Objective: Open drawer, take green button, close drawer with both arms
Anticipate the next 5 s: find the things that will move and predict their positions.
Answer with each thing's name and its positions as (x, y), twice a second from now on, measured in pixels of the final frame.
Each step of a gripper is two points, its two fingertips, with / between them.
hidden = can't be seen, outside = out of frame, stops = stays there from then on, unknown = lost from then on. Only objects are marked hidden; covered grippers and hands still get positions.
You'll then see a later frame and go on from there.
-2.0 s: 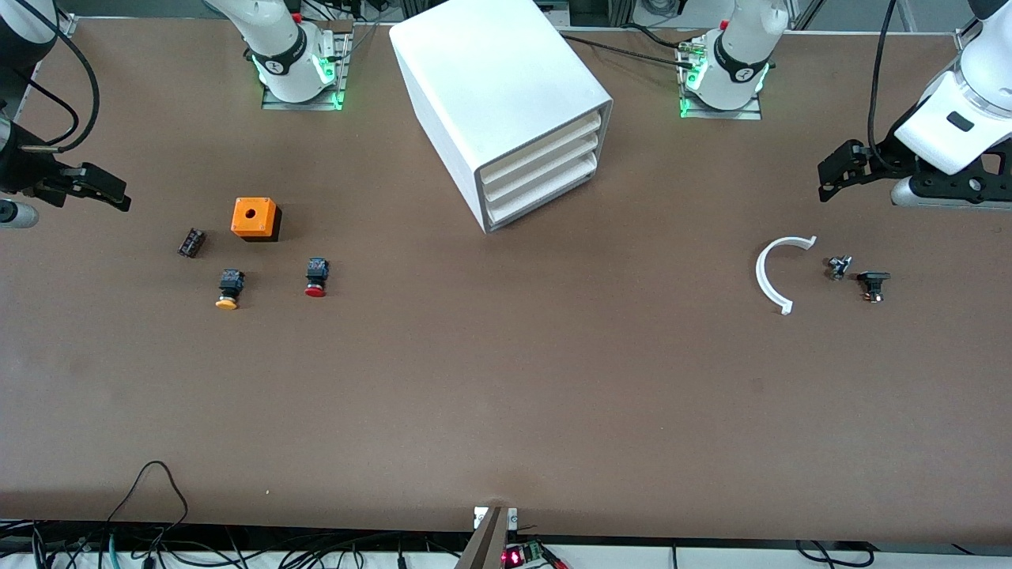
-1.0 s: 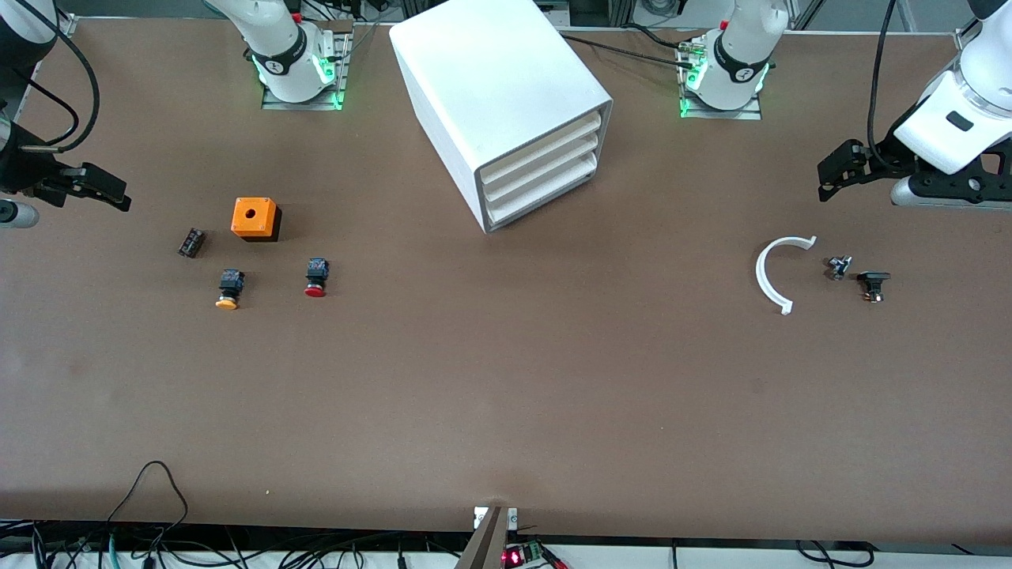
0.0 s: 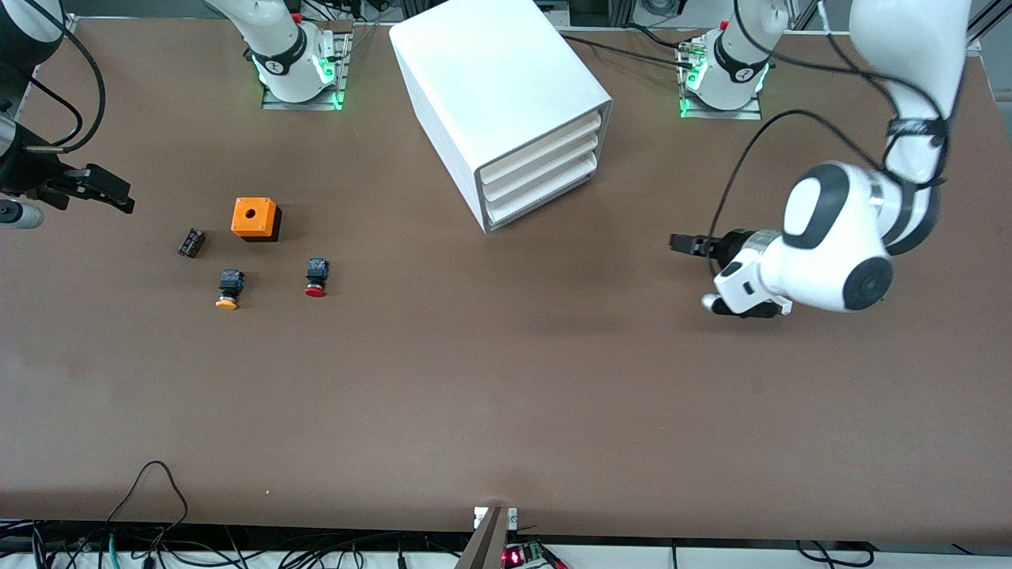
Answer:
white bottom drawer: (511, 158) (511, 158) (511, 158) (515, 163) (547, 198) (571, 224) stops
robot's left gripper: (671, 239)/(711, 244) (585, 210)/(612, 217) (562, 179)/(585, 189) (553, 172)/(567, 178) (594, 227)/(601, 230) (614, 255)/(626, 259) (694, 280)/(718, 289) (783, 221)/(833, 244) (848, 190)/(914, 202) stops
robot's right gripper: (68, 204)/(129, 208) (74, 209)/(134, 213) (73, 209)/(133, 213) (72, 210)/(132, 213) (76, 212)/(135, 216) (139, 233)/(194, 231) (254, 279)/(310, 263) (368, 286)/(417, 258) (456, 285)/(489, 244) (535, 280)/(554, 237) (546, 267)/(560, 226)

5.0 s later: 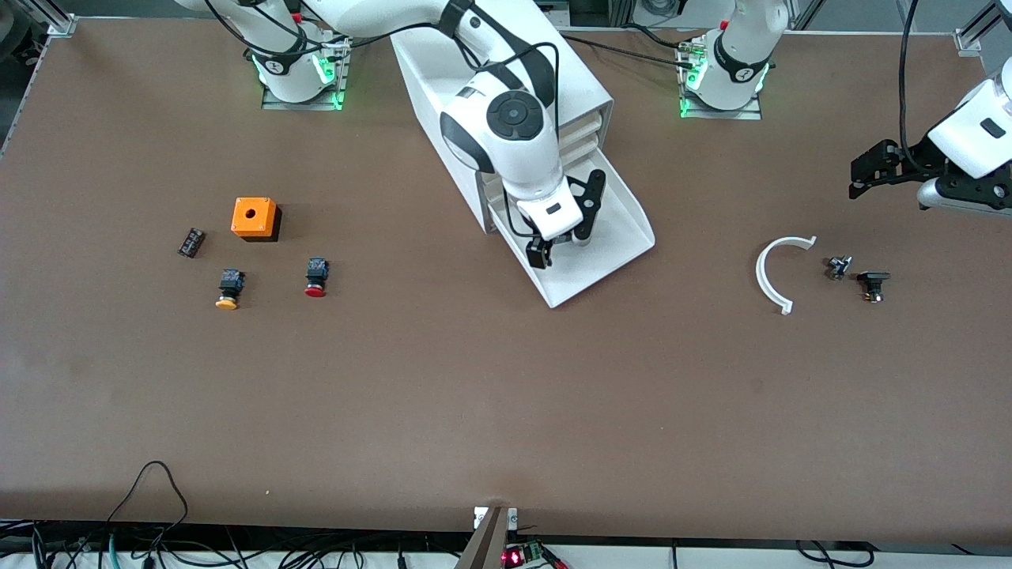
green push button: hidden (571, 228) (571, 228) (571, 228) (571, 228) (571, 228) (571, 228) (571, 228) (571, 232) (561, 241) (483, 278)
robot's left gripper: (853, 194)/(917, 204) (849, 194)/(913, 204) (849, 194)/(914, 204) (849, 194)/(913, 203) (848, 195)/(913, 203) (847, 194)/(911, 203) (846, 194)/(911, 204) (846, 194)/(910, 204) (845, 194)/(909, 204) (843, 196)/(908, 205) (772, 244)/(827, 245)
robot's right gripper: (546, 265)/(559, 224) (555, 245)/(562, 205) (552, 249)/(558, 210) (558, 257)/(563, 218) (559, 254)/(564, 215) (555, 252)/(559, 214) (554, 251)/(558, 216) (561, 243)/(562, 223) (561, 242)/(561, 229) (575, 236)/(579, 223) (456, 288)/(470, 275)

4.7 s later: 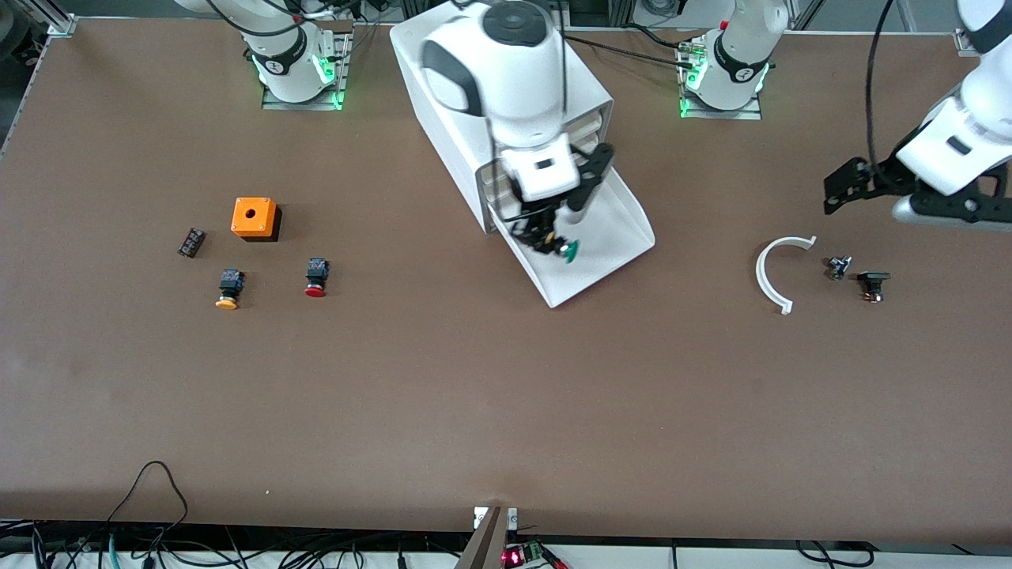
white bottom drawer: (571, 224) (571, 224) (571, 224) (571, 224) (547, 196) (524, 170) (520, 166) (515, 162) stops
green push button: (557, 245) (418, 308) (366, 296) (367, 302) (374, 292) (379, 283) stops
robot's left gripper: (826, 211)/(889, 216) (725, 275)/(774, 270) (649, 318)/(687, 306) (609, 300)/(643, 284) (584, 260)/(621, 248) (558, 219)/(596, 212) (547, 199)/(586, 194) (554, 210)/(594, 205) (654, 274)/(697, 261) (777, 221)/(837, 222) (837, 181)/(904, 184)
robot's right gripper: (537, 253)/(546, 239) (401, 300)/(419, 290) (358, 287)/(376, 285) (355, 295)/(370, 294) (366, 283)/(381, 281) (358, 279)/(392, 281) (312, 273)/(362, 280) (193, 271)/(248, 286) (103, 244)/(164, 260) (54, 223)/(117, 234) (56, 224)/(118, 229)

